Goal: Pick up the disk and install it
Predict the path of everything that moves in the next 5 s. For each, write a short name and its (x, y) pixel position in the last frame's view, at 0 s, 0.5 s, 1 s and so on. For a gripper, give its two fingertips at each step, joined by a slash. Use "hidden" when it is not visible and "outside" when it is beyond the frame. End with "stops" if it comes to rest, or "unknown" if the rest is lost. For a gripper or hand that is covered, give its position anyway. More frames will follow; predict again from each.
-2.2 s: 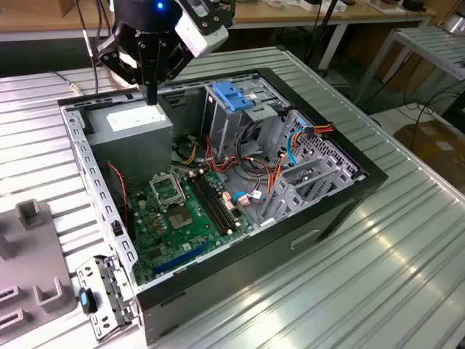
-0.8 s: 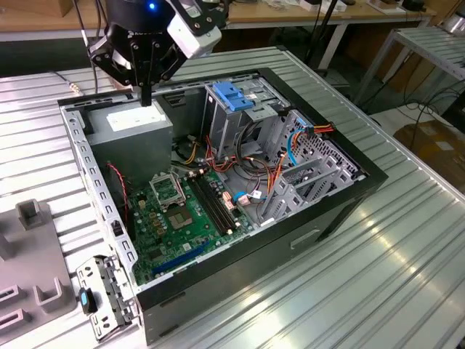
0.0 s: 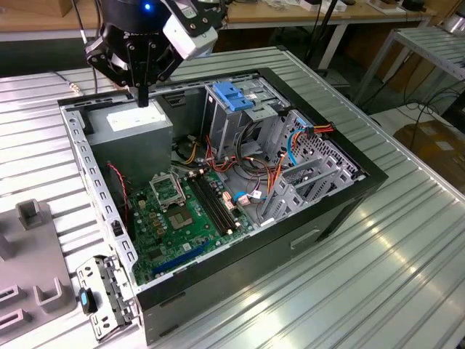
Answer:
gripper: (146, 107)/(145, 107) (144, 107)/(143, 107) (141, 108)/(141, 108) (139, 109)/(139, 109) (137, 109)/(137, 109) (135, 110)/(135, 110) (134, 111)/(133, 111) (132, 111)/(131, 111) (130, 112)/(130, 112) stops

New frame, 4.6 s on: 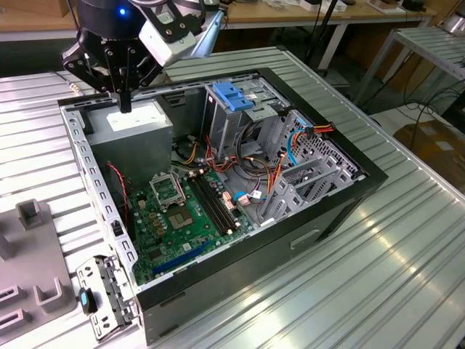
gripper: (129, 113)/(128, 113) (127, 113)/(126, 113) (124, 114)/(124, 114) (121, 115)/(121, 115) (118, 116)/(118, 116) (115, 117)/(114, 117) (110, 119)/(110, 119) (106, 120)/(106, 120) (102, 121)/(102, 121) (97, 122)/(97, 122) (92, 124)/(92, 124)

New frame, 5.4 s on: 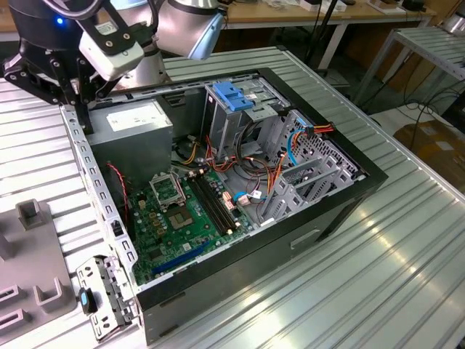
gripper: (88, 125)/(87, 125) (83, 127)/(82, 127) (77, 128)/(76, 128) (70, 130)/(69, 130) (64, 132)/(63, 132) (59, 134)/(58, 134) (52, 135)/(52, 136) (43, 138)/(43, 138) (37, 140)/(36, 140) stops

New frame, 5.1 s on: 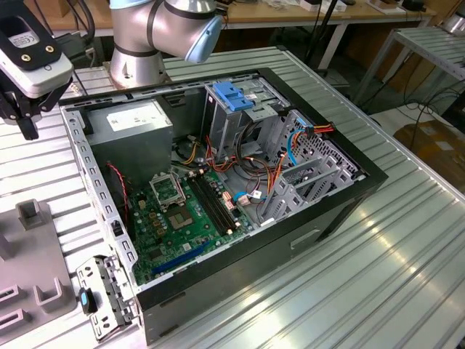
gripper: (36, 140)/(36, 140) (33, 141)/(33, 141) (31, 142)/(30, 142) (28, 143)/(28, 143) (26, 145)/(25, 145) (24, 146)/(23, 146) (21, 147)/(21, 147) (19, 149)/(18, 149) (17, 150)/(16, 150) (15, 151)/(14, 151) (12, 152)/(12, 152)

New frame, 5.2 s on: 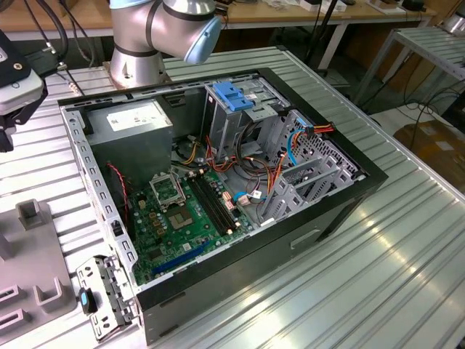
gripper: (12, 153)/(11, 153) (10, 154)/(9, 154) (8, 155)/(7, 155) (5, 156)/(4, 157) (3, 158)/(2, 158) outside outside outside outside outside outside

